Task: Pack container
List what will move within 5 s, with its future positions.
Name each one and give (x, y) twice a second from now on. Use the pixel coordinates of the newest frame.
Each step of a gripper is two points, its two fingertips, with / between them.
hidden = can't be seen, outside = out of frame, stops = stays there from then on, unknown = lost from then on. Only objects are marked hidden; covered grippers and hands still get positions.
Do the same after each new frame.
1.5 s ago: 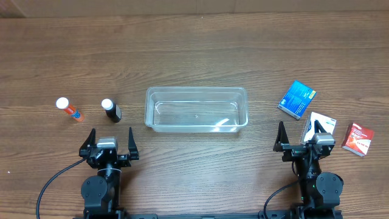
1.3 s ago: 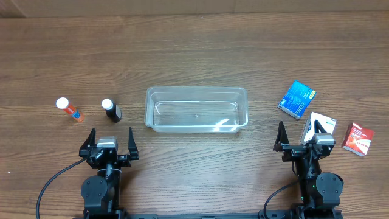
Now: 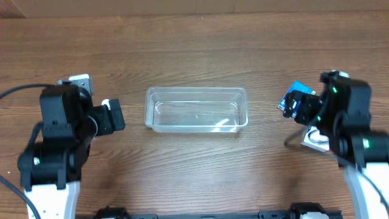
dark bottle with white cap: (111, 110) (111, 111) (112, 112) (128, 111) (162, 105) (161, 105) (160, 105) (160, 105) (160, 105) (160, 105) hidden
orange tube with white cap: hidden hidden hidden hidden (69, 109) (69, 109) (69, 109) (69, 109) (69, 109) (78, 110) (119, 112)
left gripper: (118, 101)/(123, 127) (115, 102)/(118, 123) (111, 104)/(114, 120) (127, 102)/(128, 116) (164, 97)/(162, 111) (164, 94)/(162, 109) (99, 80)/(108, 98) (58, 78)/(70, 95) (61, 90)/(69, 103) (72, 100)/(77, 111) (119, 102)/(119, 114)
right gripper: (284, 116)/(289, 94) (283, 113)/(287, 91) (281, 111)/(285, 88) (280, 110)/(284, 86) (280, 110)/(284, 86) (280, 110)/(284, 86) (280, 110)/(284, 86) (279, 110)/(284, 86) (278, 110)/(284, 86) (278, 110)/(284, 87) (280, 111)/(287, 88)

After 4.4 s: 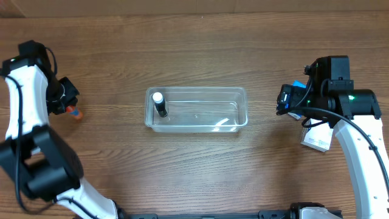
orange tube with white cap: (69, 109) (111, 112) (152, 114) (157, 116) (150, 117) stops
left gripper: (63, 99)/(68, 110) (109, 102)/(110, 113) (155, 105)/(153, 116) (161, 106)/(157, 118) (161, 103)/(158, 119) (111, 87)/(123, 111) (98, 84)/(114, 109) stops
right gripper: (278, 110)/(283, 86) (280, 111)/(286, 87) (282, 112)/(289, 89) (282, 113)/(289, 88) (282, 113)/(289, 88) (272, 121)/(274, 96) (234, 113)/(243, 110) (232, 106)/(241, 103) (253, 92)/(255, 68) (279, 91)/(292, 93) (287, 93)/(306, 105)

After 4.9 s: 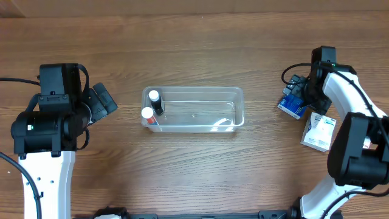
blue box: (297, 99) (297, 99) (297, 100) (295, 89) (263, 92) (221, 109) stops
right gripper: (288, 93)/(306, 105) (286, 93)/(306, 106) (286, 94)/(306, 106) (284, 84)/(305, 94) (251, 90)/(275, 94) (207, 109)/(233, 107) (208, 106)/(235, 106) (239, 83)/(242, 60) (305, 121)/(317, 102) (315, 122)/(335, 131) (310, 124)/(334, 133)

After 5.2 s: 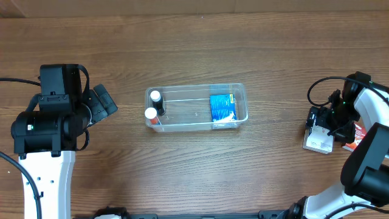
white box: (319, 134) (315, 120) (308, 95) (251, 101) (199, 108) stops
right gripper: (308, 125)/(334, 133) (303, 116)/(328, 122) (296, 93)/(320, 99) (239, 99)/(264, 103) (187, 107)/(212, 107) (187, 102)/(212, 102) (276, 90)/(298, 81) (348, 100)/(368, 98) (343, 120)/(365, 130) (344, 125)/(366, 136) (345, 129)/(368, 141)

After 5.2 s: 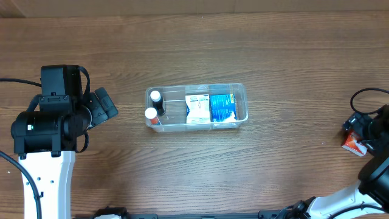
red box: (358, 139) (323, 128) (280, 115) (238, 101) (232, 104) (225, 108) (223, 109) stops
left gripper: (102, 88)/(117, 113) (102, 88)/(117, 113) (102, 88)/(117, 113) (102, 88)/(117, 113) (102, 88)/(117, 113) (102, 88)/(117, 113) (102, 88)/(117, 113) (102, 88)/(117, 113) (116, 84)/(125, 111) (123, 113)/(128, 142) (121, 144)/(128, 175)
right gripper: (346, 131)/(368, 144) (312, 124)/(333, 132) (271, 114)/(291, 115) (230, 103)/(249, 99) (223, 105)/(244, 102) (217, 106)/(238, 105) (212, 107)/(235, 107) (213, 104)/(237, 103) (239, 80)/(252, 64) (273, 92)/(278, 67) (287, 137)/(292, 111)

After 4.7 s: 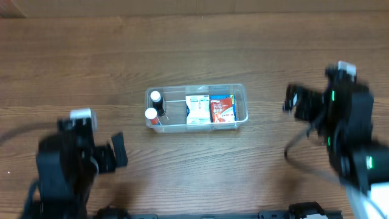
left gripper: (120, 133)/(126, 164) (122, 151)/(129, 182) (123, 154)/(129, 185) (123, 154)/(129, 185) (123, 153)/(129, 184) (118, 147)/(129, 173) (101, 131)/(133, 134) (98, 128)/(134, 127) stops
right gripper: (284, 110)/(289, 85) (289, 156)/(294, 128) (277, 129)/(315, 122) (265, 127)/(300, 116) stops

